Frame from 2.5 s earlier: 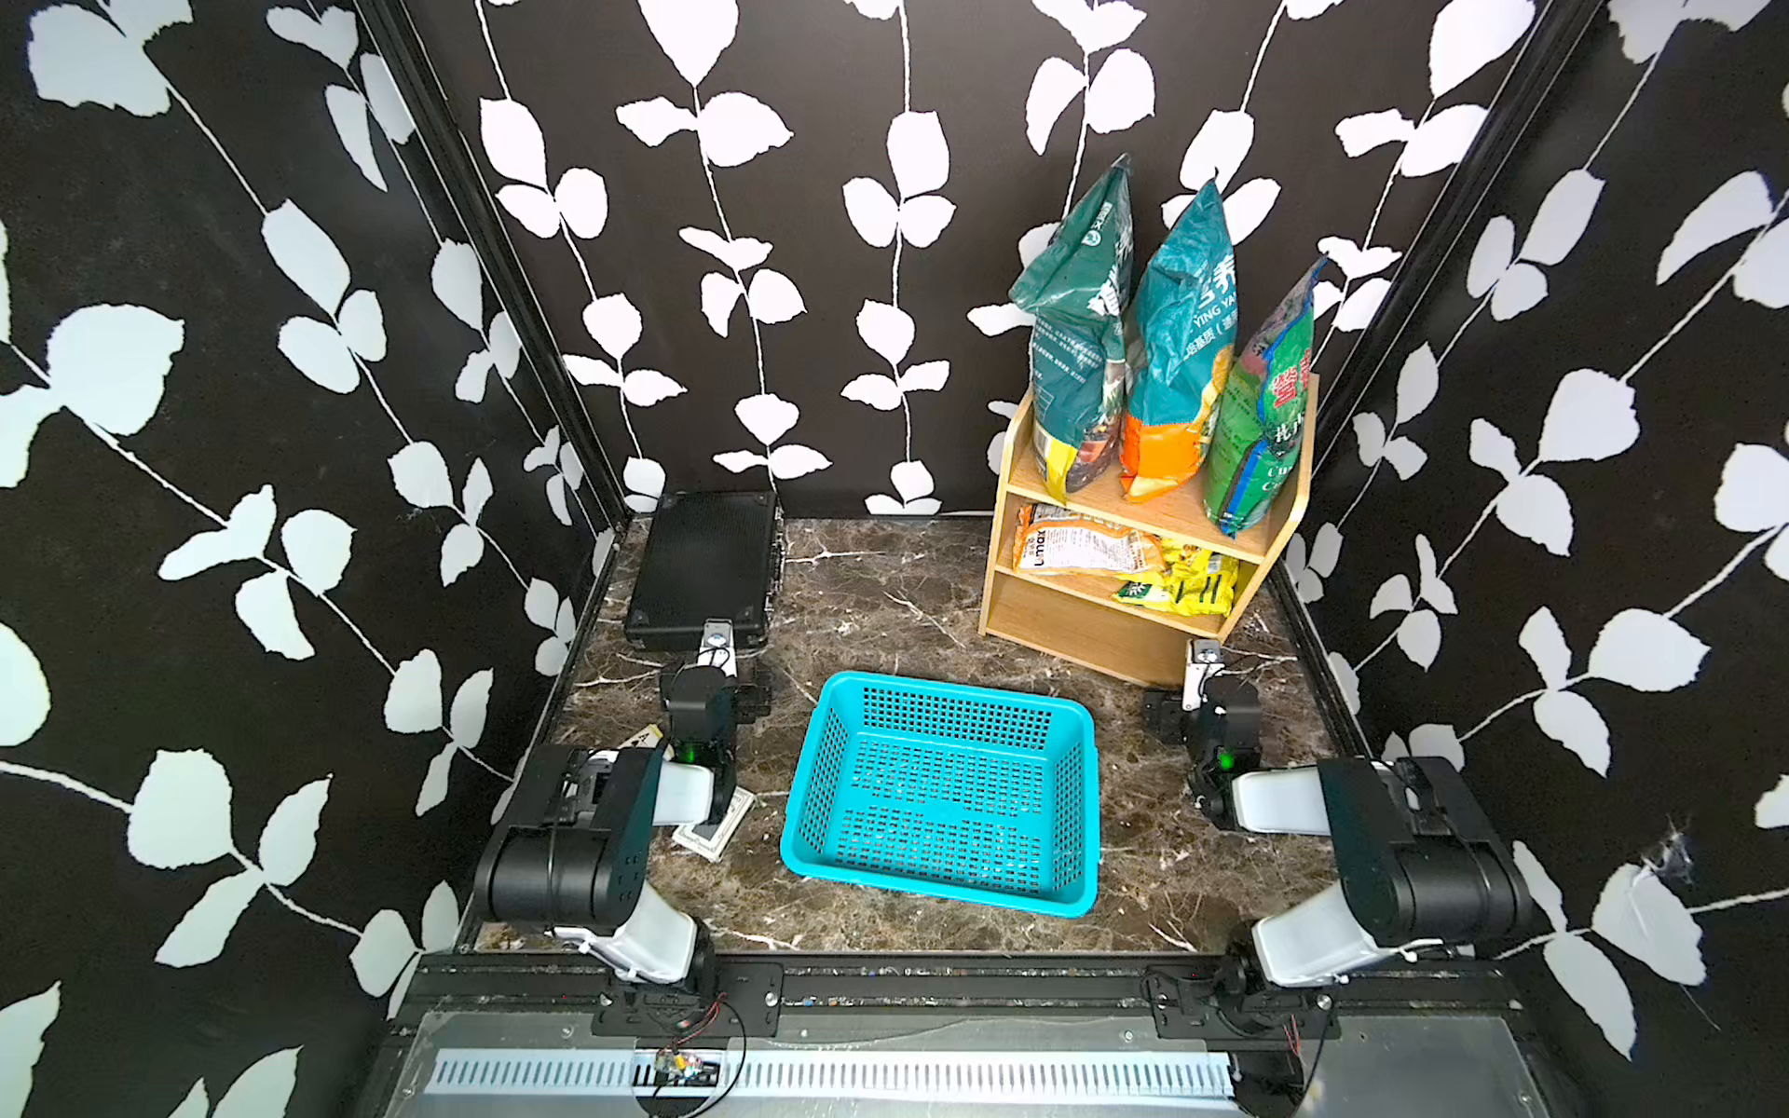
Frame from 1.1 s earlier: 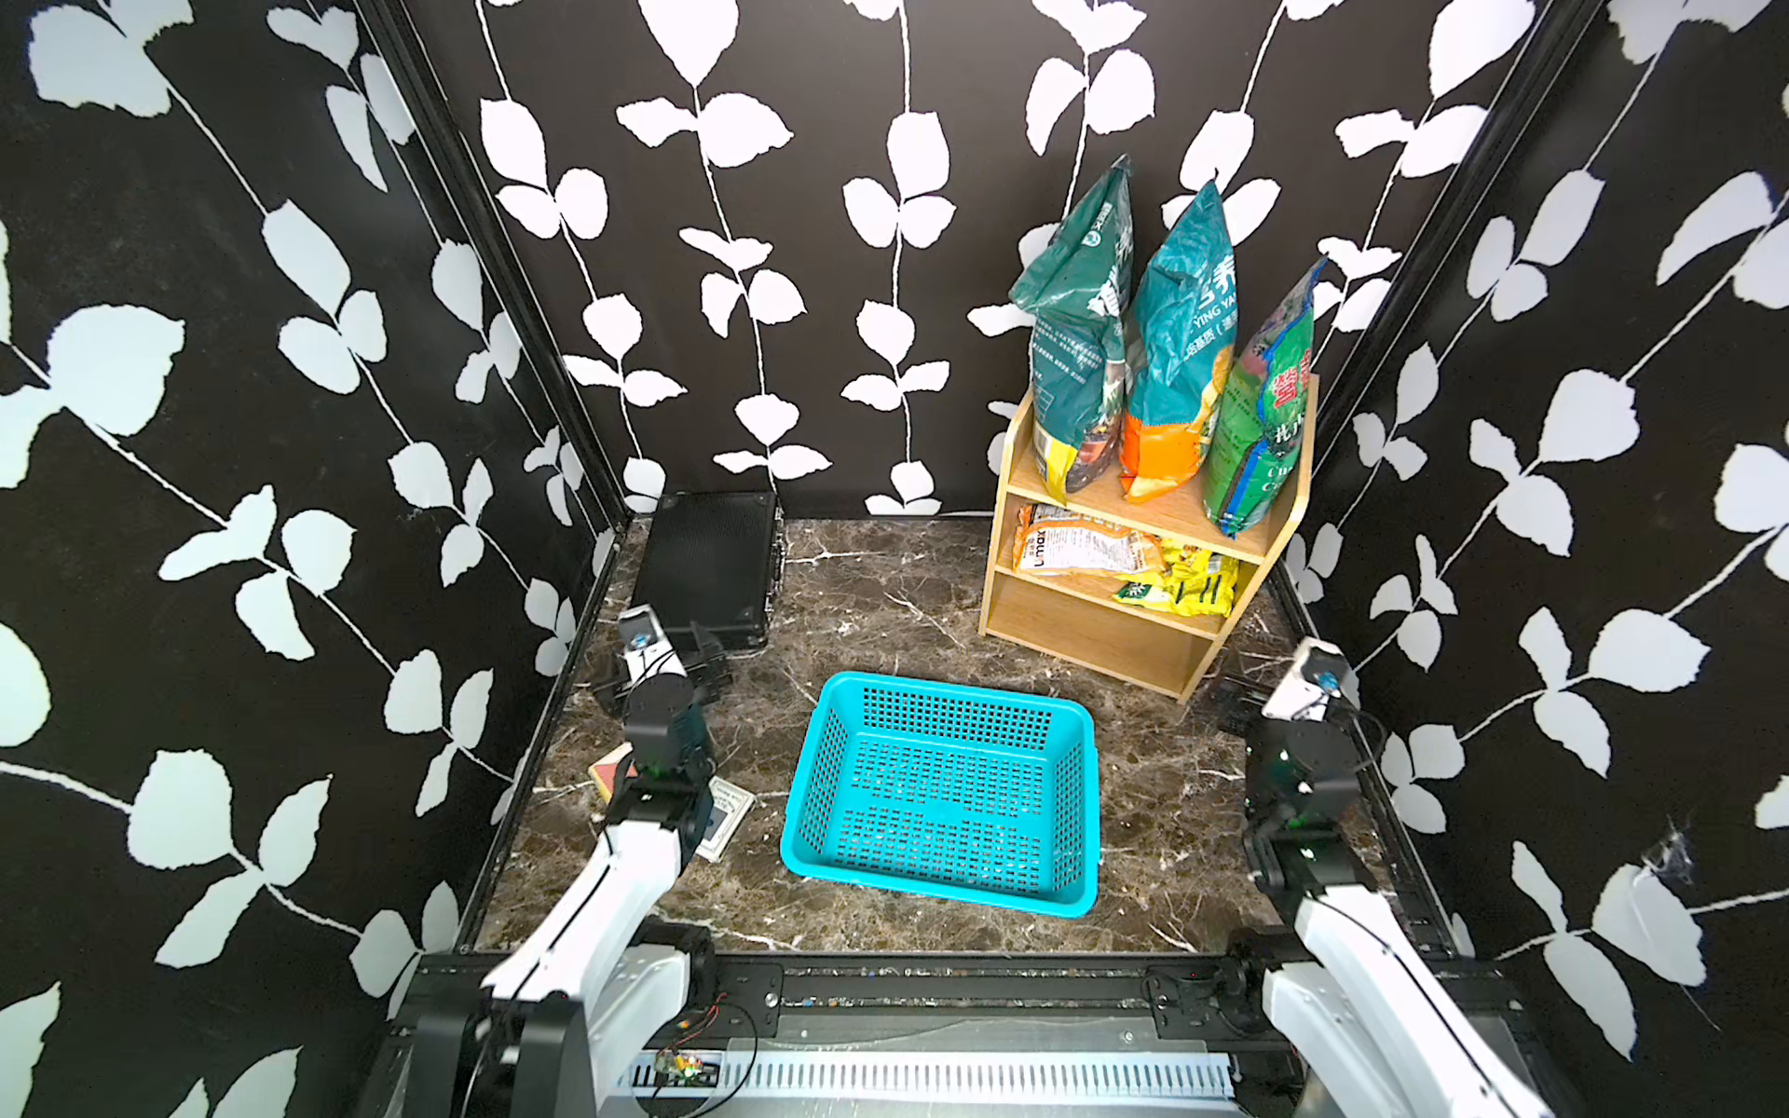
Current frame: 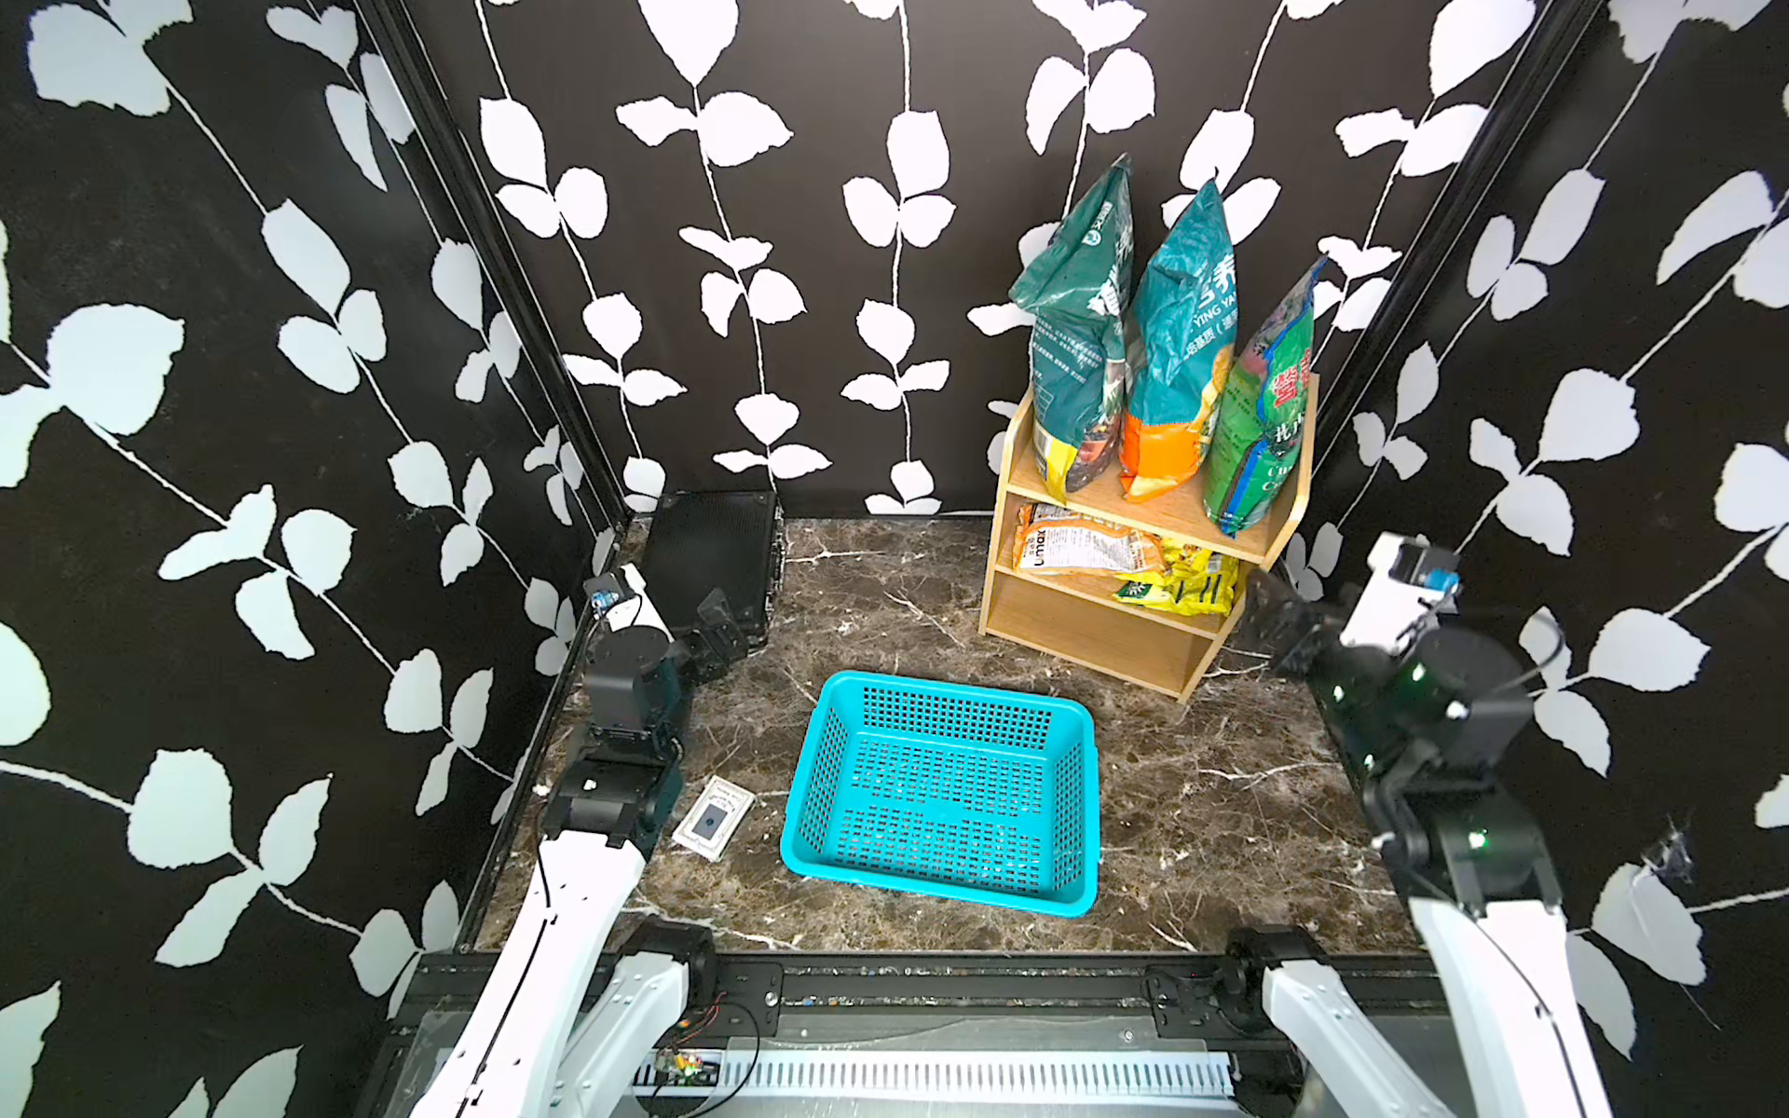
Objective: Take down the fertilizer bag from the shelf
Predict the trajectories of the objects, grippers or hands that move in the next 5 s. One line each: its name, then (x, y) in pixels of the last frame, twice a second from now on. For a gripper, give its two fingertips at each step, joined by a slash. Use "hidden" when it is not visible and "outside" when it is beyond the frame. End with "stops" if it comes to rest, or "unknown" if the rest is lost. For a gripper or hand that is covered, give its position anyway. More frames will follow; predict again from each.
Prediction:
green bag with flower print: (1264, 408) (1264, 408) (1264, 408) (1264, 408) (1265, 409) (1267, 416) (1279, 446) (1258, 487) (1166, 510) (1066, 539) (964, 589)
robot's left gripper: (643, 624)/(719, 593) (720, 632)/(781, 603) (716, 628)/(784, 601) (716, 631)/(784, 605) (719, 631)/(787, 605) (720, 631)/(787, 605) (719, 631)/(786, 605) (719, 631)/(786, 605) (719, 631)/(786, 605) (721, 637)/(788, 611) (719, 721)/(778, 683)
robot's right gripper: (1251, 575)/(1337, 592) (1288, 476)/(1383, 490) (1227, 464)/(1323, 466) (1230, 444)/(1334, 438) (1245, 421)/(1327, 415) (1277, 418)/(1281, 418) (1305, 442)/(1308, 442) (1346, 469)/(1350, 469) (1286, 503)/(1290, 503) (1103, 523)/(1106, 522) (997, 579)/(1000, 577)

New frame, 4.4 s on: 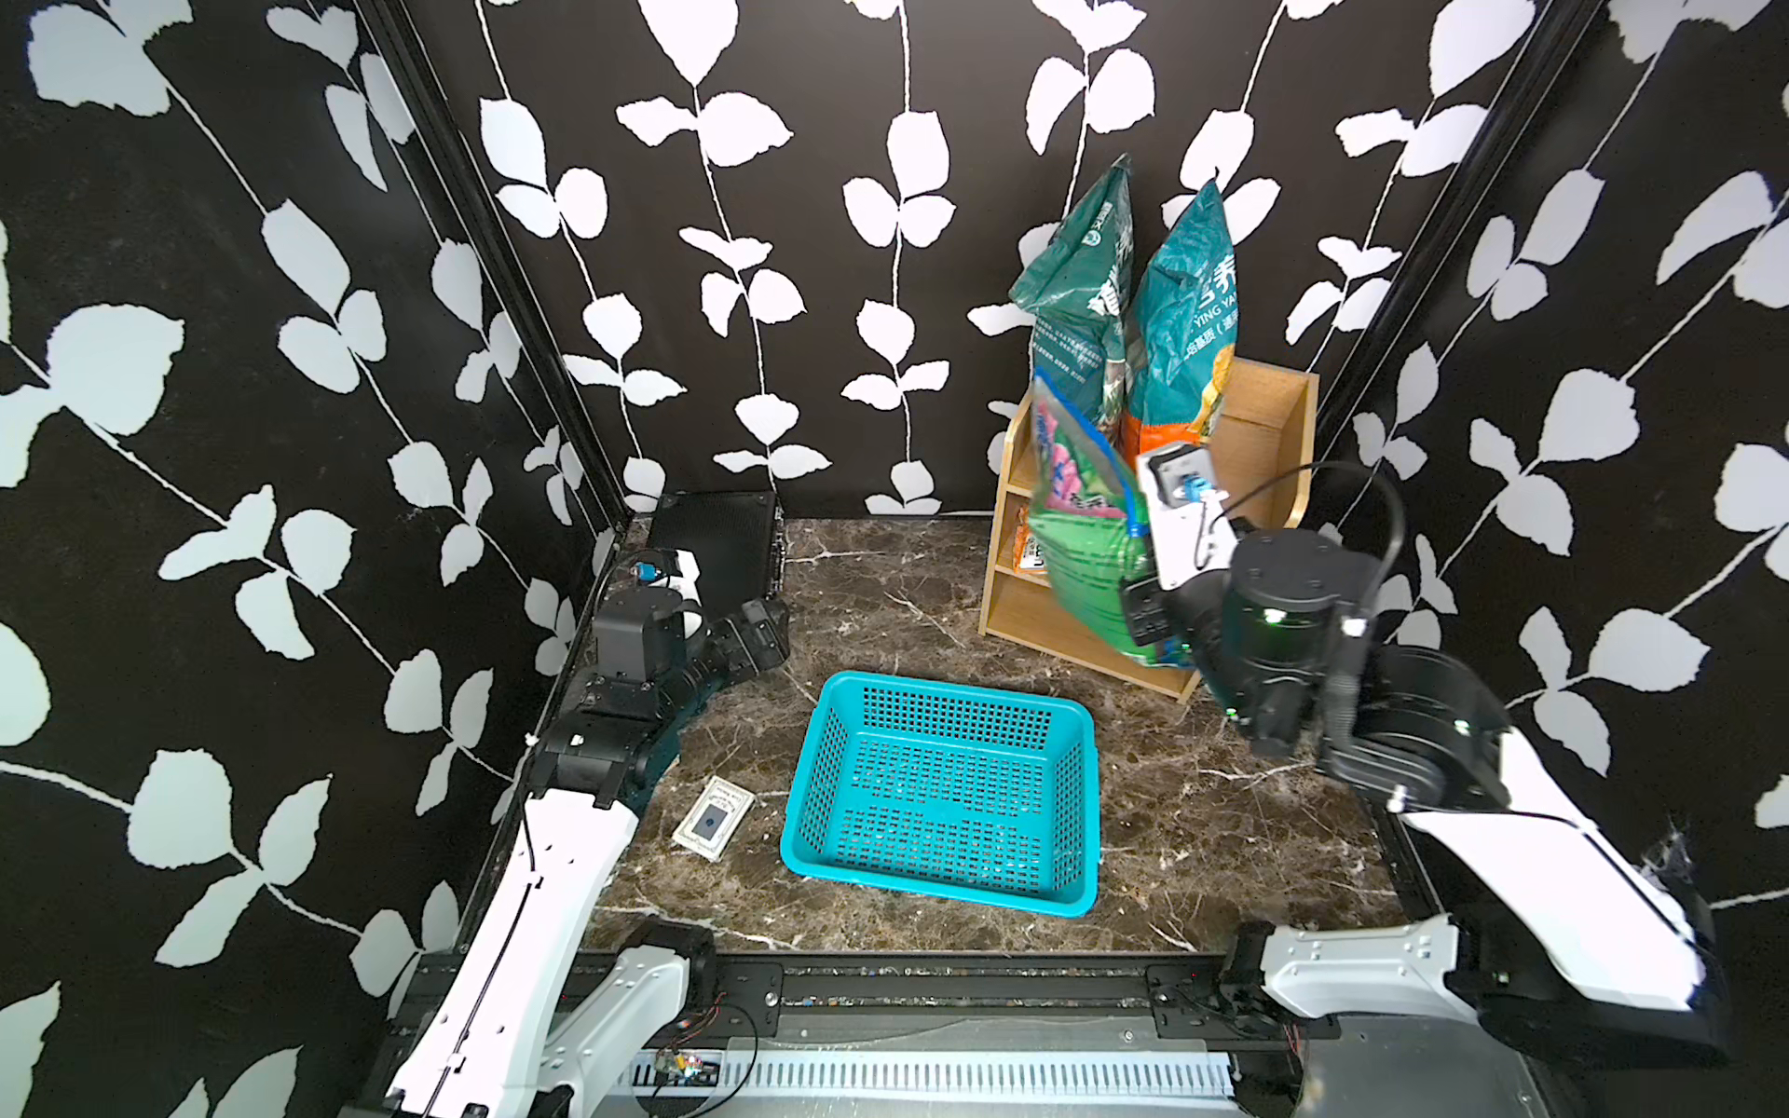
green bag with flower print: (1093, 528) (976, 580) (922, 626) (885, 665) (867, 692) (848, 719) (844, 732) (842, 742) stops
robot's left gripper: (718, 634)/(786, 609) (709, 697)/(772, 661) (743, 773)/(794, 733) (772, 782)/(809, 740) (767, 758)/(798, 719) (766, 758)/(798, 717) (747, 747)/(785, 706) (732, 735)/(776, 695) (719, 728)/(771, 689) (716, 712)/(773, 679) (759, 708)/(811, 700)
robot's right gripper: (1140, 515)/(1143, 514) (1010, 568)/(1013, 567) (947, 623)/(950, 622) (920, 669)/(922, 669) (895, 708)/(898, 708) (863, 725)/(865, 725) (806, 746)/(860, 740) (749, 777)/(826, 751) (730, 780)/(805, 750) (778, 731)/(863, 689) (1068, 488)/(1188, 483)

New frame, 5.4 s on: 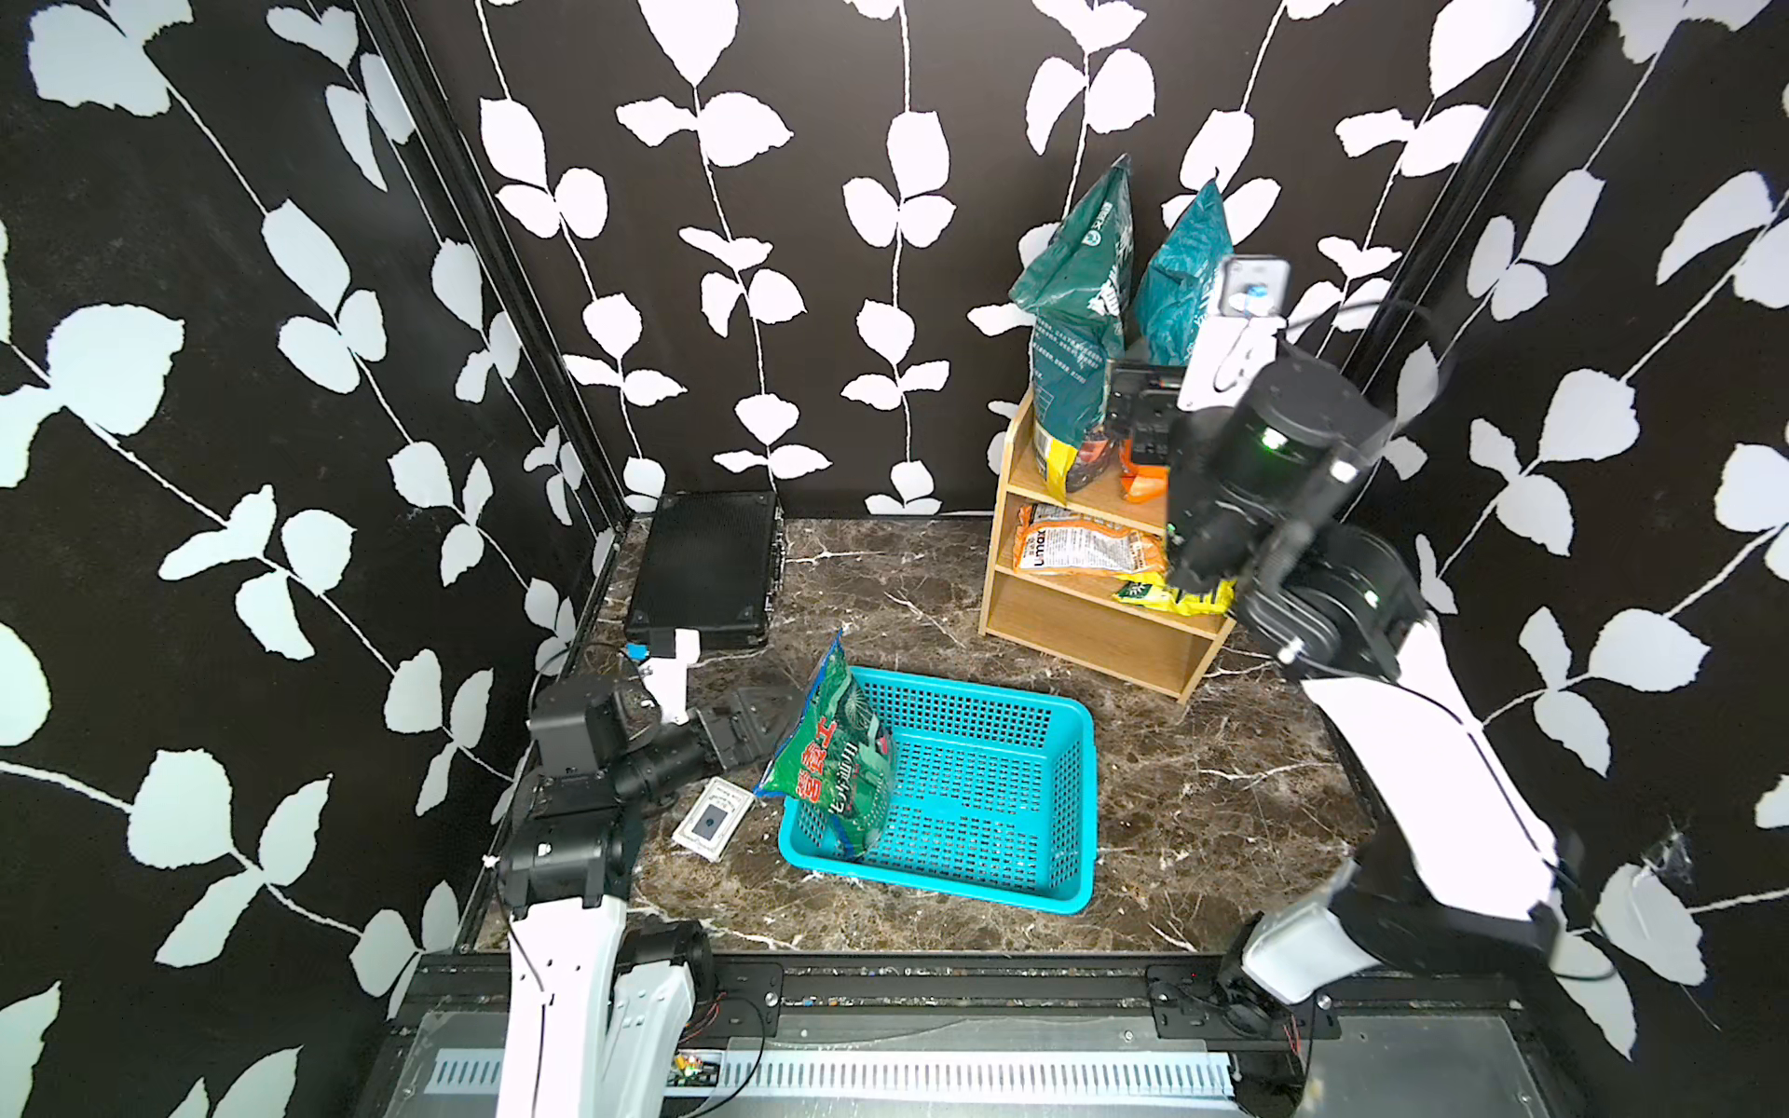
teal and orange bag: (1180, 347) (1181, 345) (1182, 344) (1174, 344) (1180, 342) (1191, 351) (1193, 390) (1158, 436) (1035, 523) (941, 593) (902, 627)
robot's left gripper: (755, 710)/(796, 693) (733, 713)/(761, 690) stops
robot's right gripper: (1139, 345)/(1269, 350) (1131, 337)/(1237, 330) (1147, 375)/(1256, 372) (1166, 307)/(1275, 309) (1153, 308)/(1234, 302) (1199, 317)/(1202, 317) (1244, 344)/(1247, 344) (1165, 378)/(1169, 376) (1066, 440)/(1070, 438) (942, 534)/(945, 532) (912, 562)/(915, 561)

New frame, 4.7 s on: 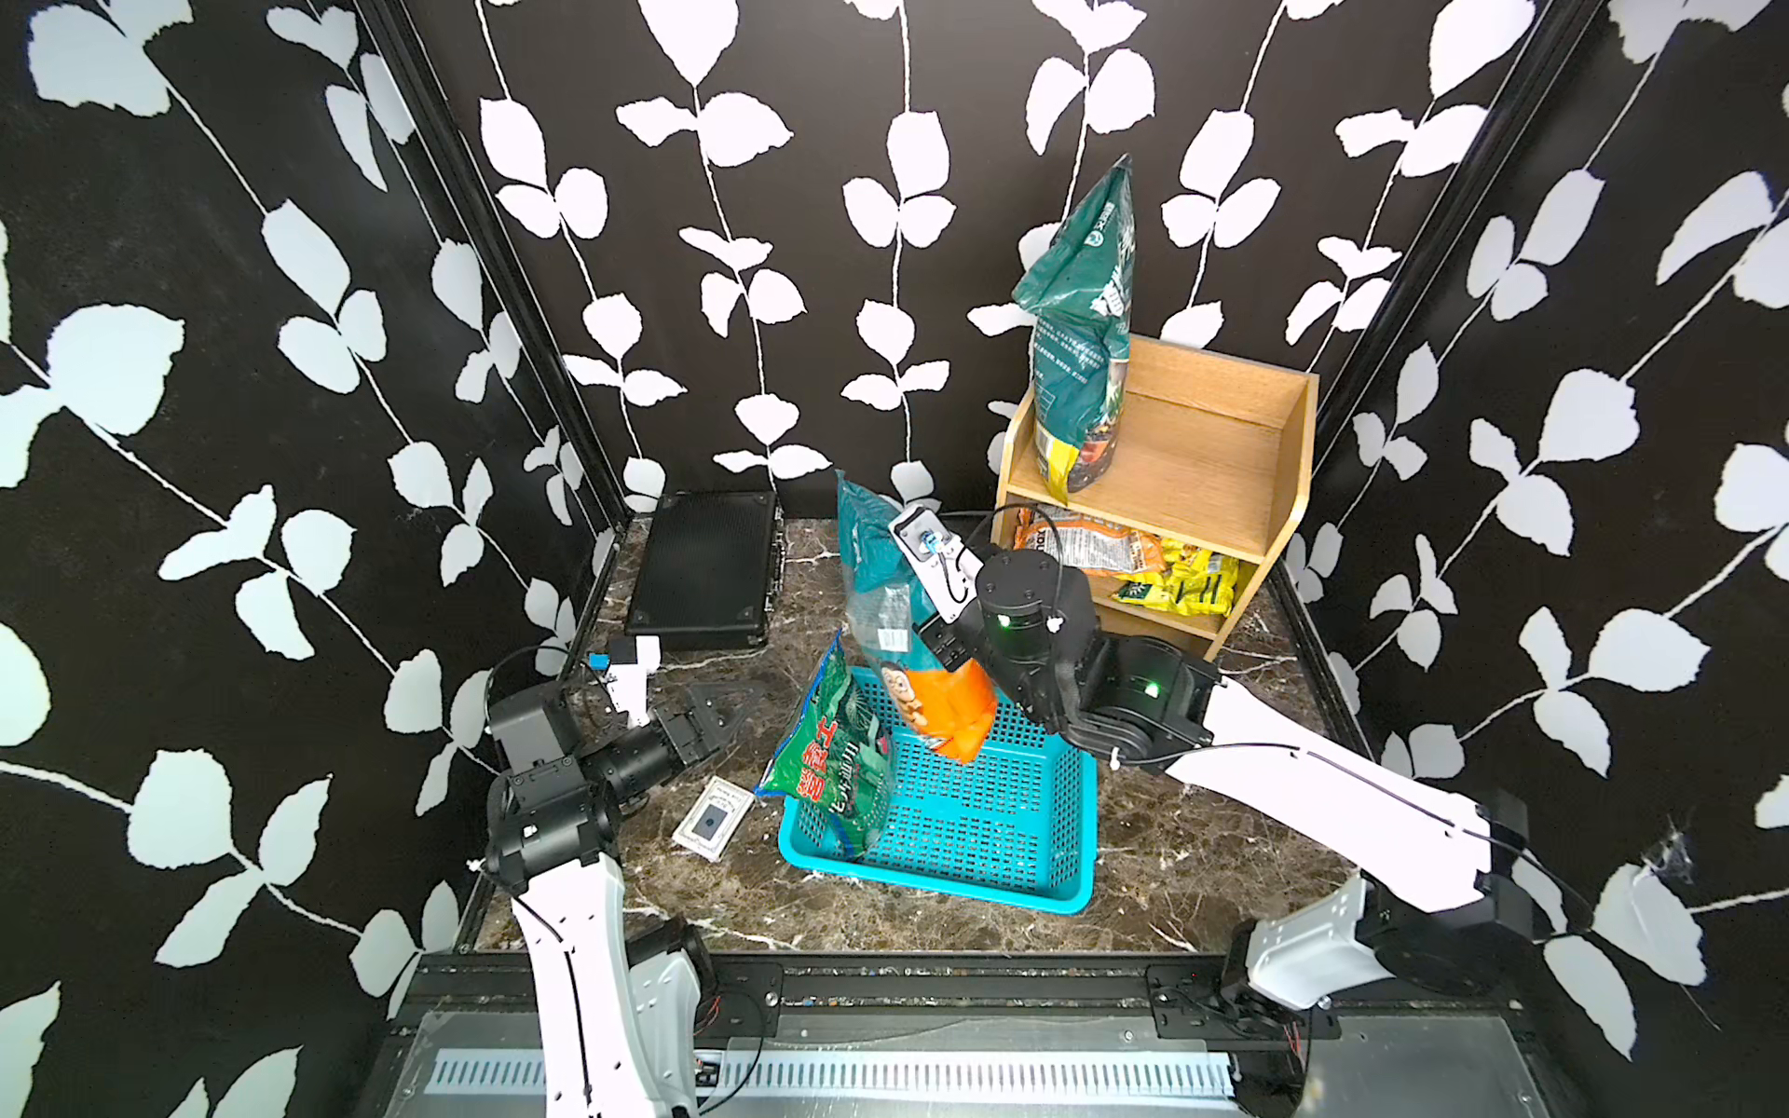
teal and orange bag: (911, 618) (894, 634) (897, 676) (893, 716) (898, 730) stops
robot's right gripper: (923, 560)/(925, 558) (905, 582)/(907, 581) (883, 625)/(885, 623) (858, 710)/(860, 708) (839, 754)/(841, 752) (831, 764)/(892, 707) (1012, 512)/(1120, 490) (1042, 385)/(1150, 362) (1057, 368)/(1160, 337) (1052, 355)/(1138, 323) (1099, 337)/(1102, 336)

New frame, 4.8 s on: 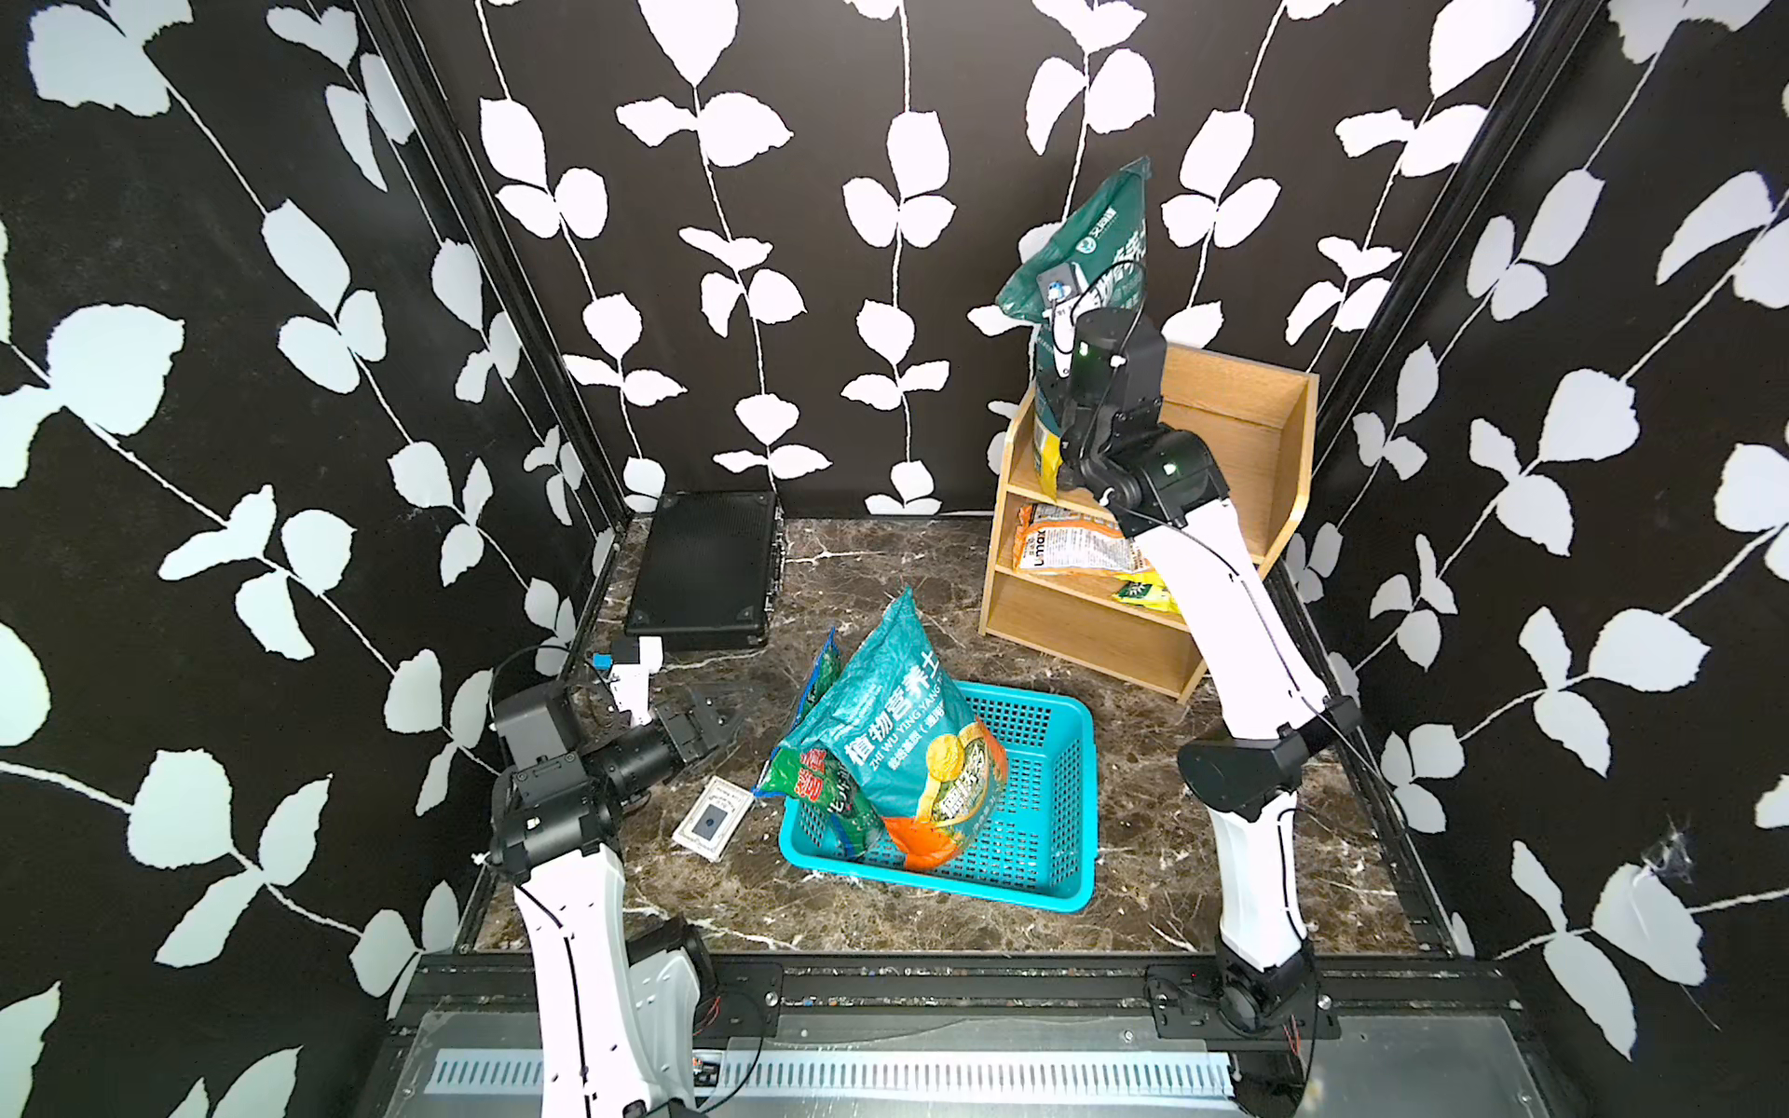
dark green and yellow bag: (1079, 324) (1090, 349) (1096, 385) (1067, 463) (1007, 531) (1013, 574) (1009, 623) (1005, 657) (1004, 686) (1005, 709) (997, 721)
robot's right gripper: (1100, 337)/(1102, 335) (1105, 345)/(1108, 344) (1126, 395)/(1130, 394) (1098, 483)/(1101, 482) (1040, 554)/(1043, 552) (1044, 598)/(1047, 597) (1037, 652)/(1040, 651) (1026, 681)/(1028, 680) (1029, 706)/(1032, 706) (1034, 735)/(1036, 735) (1011, 741)/(1013, 740)

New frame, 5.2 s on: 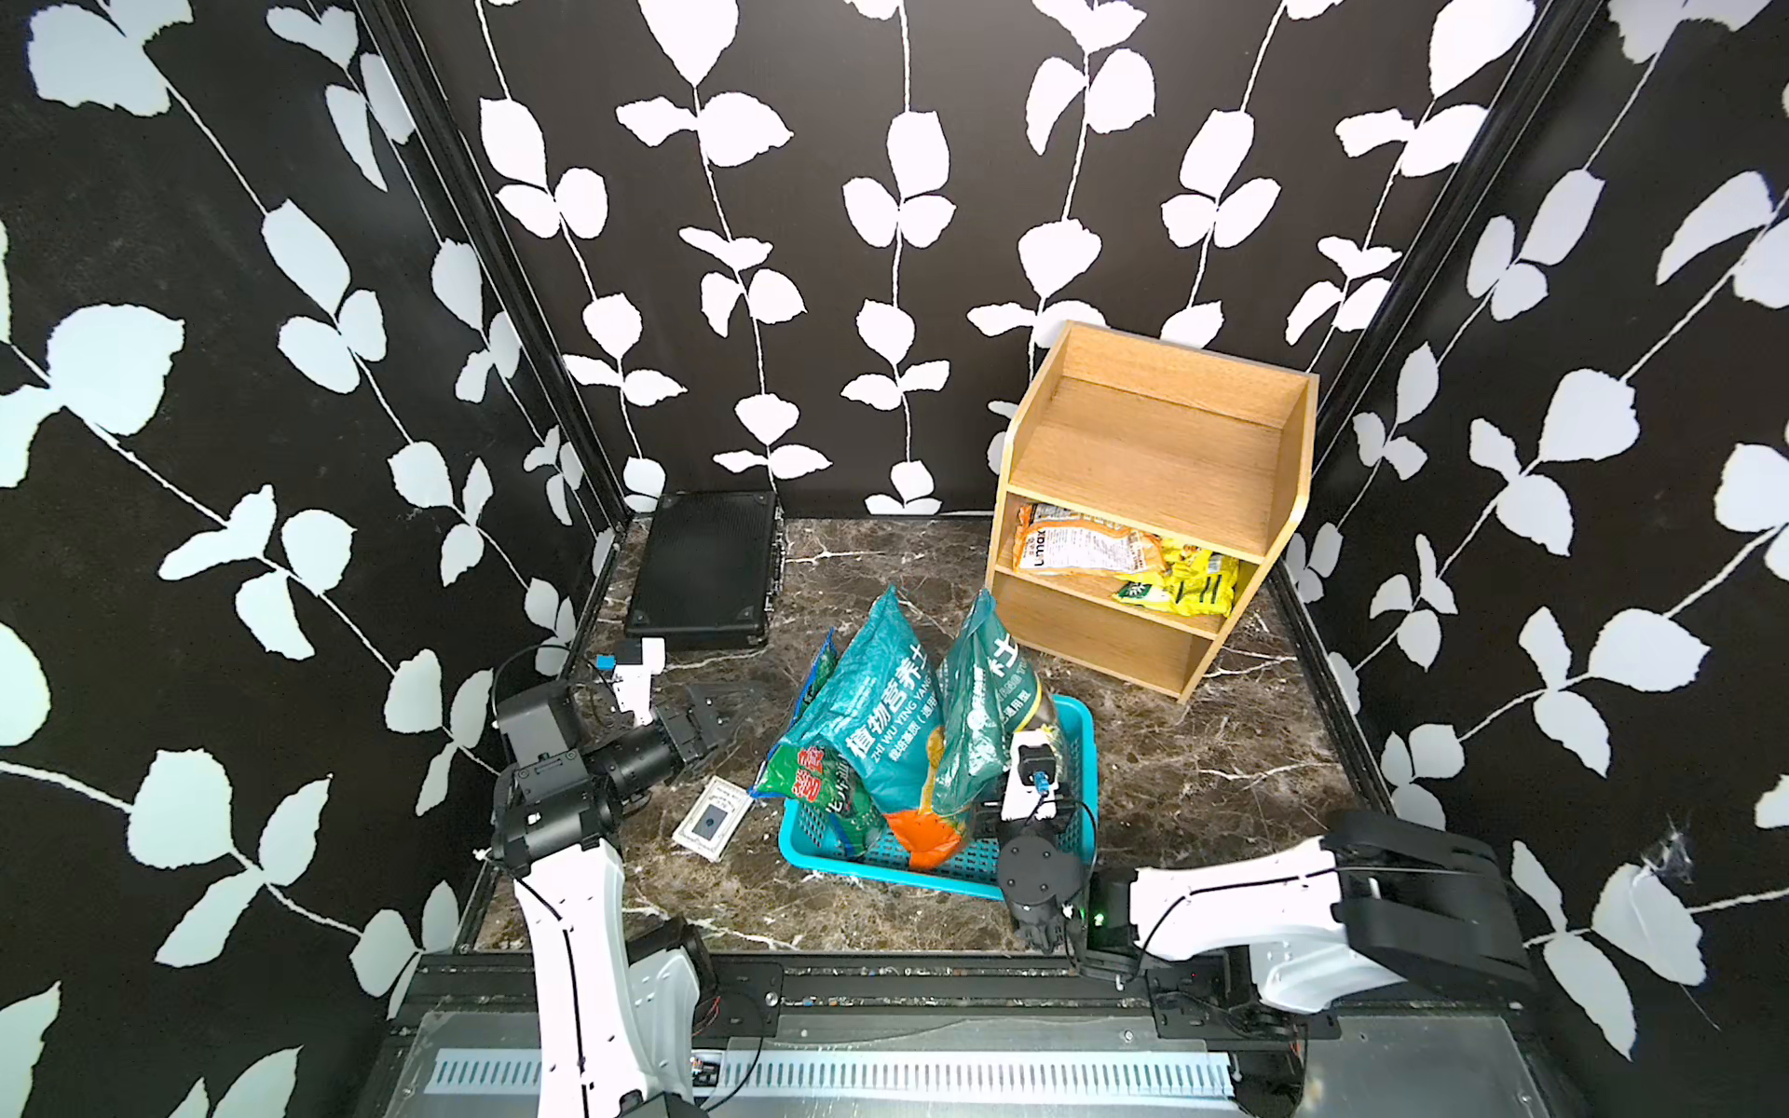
robot's right gripper: (1002, 739)/(1004, 739) (965, 738)/(996, 738) (939, 751)/(994, 741) (918, 757)/(985, 729) (901, 735)/(964, 709) (907, 738)/(969, 704) (1053, 669)/(1110, 665) (1066, 631)/(1106, 661) (1094, 599)/(1116, 629) (1112, 578)/(1130, 609) (1110, 553)/(1127, 585)

